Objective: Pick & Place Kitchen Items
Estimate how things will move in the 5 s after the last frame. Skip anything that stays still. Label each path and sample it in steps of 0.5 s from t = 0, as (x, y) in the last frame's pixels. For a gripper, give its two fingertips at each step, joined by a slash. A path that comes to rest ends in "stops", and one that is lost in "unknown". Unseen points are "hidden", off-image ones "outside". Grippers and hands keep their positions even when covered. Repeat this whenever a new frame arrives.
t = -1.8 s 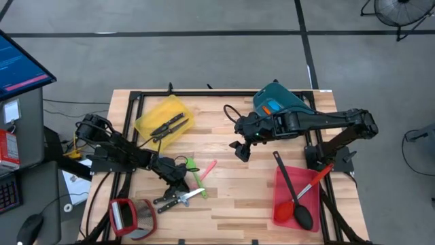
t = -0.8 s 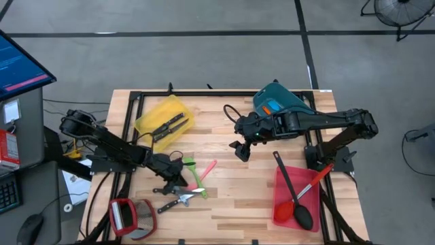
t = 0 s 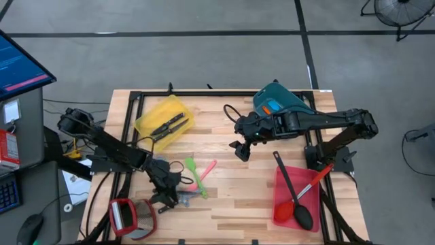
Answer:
narrow black-handled knife: (175, 193) (175, 193) (175, 193) (175, 193) (175, 193) (175, 193) (167, 193) (166, 160) (164, 126) (164, 119) (165, 119)
robot's left gripper: (177, 203)/(174, 208) (161, 191)/(159, 197) (163, 189)/(162, 197) (167, 189)/(166, 198) (169, 189)/(168, 197) (168, 194)/(168, 195) (164, 196)/(164, 197) (172, 162)/(173, 163) (166, 123)/(167, 124) (161, 120)/(162, 120) (163, 126)/(164, 126)

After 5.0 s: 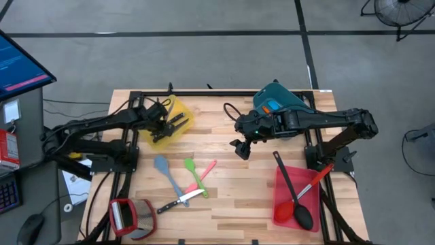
narrow black-handled knife: (165, 119) (165, 123) (166, 125) stops
robot's left gripper: (163, 126)/(164, 126) (161, 131)/(162, 132) (161, 132)/(163, 133) (162, 129)/(168, 132) (174, 125)/(177, 129) (175, 167)/(174, 174) (169, 193)/(169, 201) (174, 197)/(176, 205) (172, 200)/(175, 208) (175, 200)/(178, 207) (174, 201)/(175, 204)

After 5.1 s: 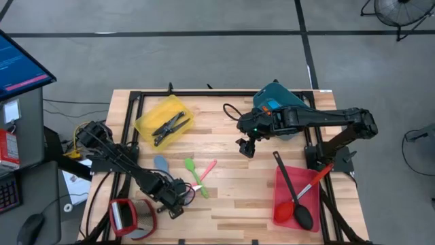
wide black-handled knife: (179, 198) (178, 179) (176, 159) (162, 119) (160, 115) (162, 120) (163, 123) (164, 126) stops
robot's left gripper: (174, 202)/(175, 203) (176, 201)/(177, 202) (180, 171)/(180, 172) (161, 116)/(163, 117) (159, 117)/(161, 118) (161, 123)/(163, 123) (163, 129)/(164, 130) (162, 126)/(169, 130) (171, 127)/(177, 131) (176, 160)/(176, 170) (177, 177)/(174, 187)

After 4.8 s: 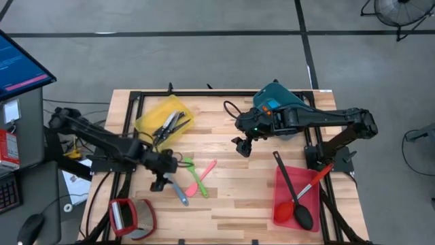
grey-blue spoon: (171, 178) (171, 178) (171, 178) (172, 180) (172, 180) (177, 168) (186, 143) (194, 136) (205, 137) (211, 136) (213, 136)
pink spatula: (200, 179) (200, 179) (200, 179) (203, 177) (208, 172) stops
robot's left gripper: (175, 173)/(173, 183) (178, 179)/(175, 189) (179, 182)/(175, 192) (178, 184)/(177, 187) (178, 184)/(178, 185) (185, 171)/(185, 172) (190, 138)/(190, 139) (198, 131)/(198, 132) (209, 132)/(209, 133) (217, 133)/(217, 134) (217, 132)/(217, 133)
robot's right gripper: (232, 140)/(237, 128) (232, 140)/(237, 128) (232, 141)/(237, 128) (232, 141)/(237, 128) (232, 142)/(237, 130) (231, 146)/(234, 133) (223, 138)/(226, 125) (214, 130)/(216, 115) (213, 126)/(216, 111) (213, 129)/(214, 116) (214, 124)/(214, 122)

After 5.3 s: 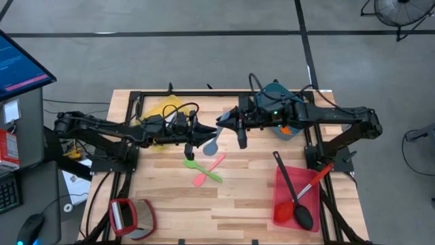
grey-blue spoon: (215, 135) (262, 141) (294, 165) (295, 186) (295, 199) (293, 199) (290, 197) stops
robot's left gripper: (217, 131)/(217, 134) (217, 127)/(217, 134) (217, 128)/(217, 135) (217, 129)/(217, 136) (217, 125)/(217, 132) (217, 123)/(217, 129) (217, 130)/(217, 137) (208, 151)/(207, 159) (203, 160)/(201, 167) (205, 169)/(204, 176) (205, 168)/(203, 174)
robot's right gripper: (217, 122)/(217, 120) (260, 123)/(261, 122) (282, 150)/(283, 148) (276, 174)/(277, 172) (280, 181)/(281, 179) (278, 180)/(280, 179) (278, 181)/(280, 178) (279, 186)/(284, 181) (279, 186)/(283, 181) (277, 187)/(281, 181) (275, 187)/(280, 181)

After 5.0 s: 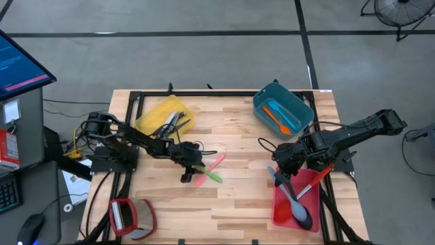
green spatula: (203, 170) (203, 169) (203, 168) (202, 151) (201, 130) (203, 122) (211, 119) (213, 118) (213, 118) (216, 115) (226, 101)
robot's left gripper: (205, 168)/(203, 174) (204, 170)/(203, 172) (204, 170)/(203, 171) (207, 160)/(207, 160) (202, 130)/(202, 131) (201, 121)/(201, 122) (215, 120)/(215, 121) (214, 119)/(215, 119) (214, 119)/(215, 119) (215, 119)/(215, 119) (215, 118)/(216, 125)
robot's right gripper: (275, 187)/(280, 181) (274, 186)/(279, 181) (273, 185)/(278, 179) (264, 182)/(266, 177) (244, 144)/(246, 138) (245, 112)/(246, 105) (228, 113)/(229, 105) (215, 116)/(215, 107) (211, 111)/(211, 105) (211, 109)/(211, 108) (227, 95)/(228, 94)

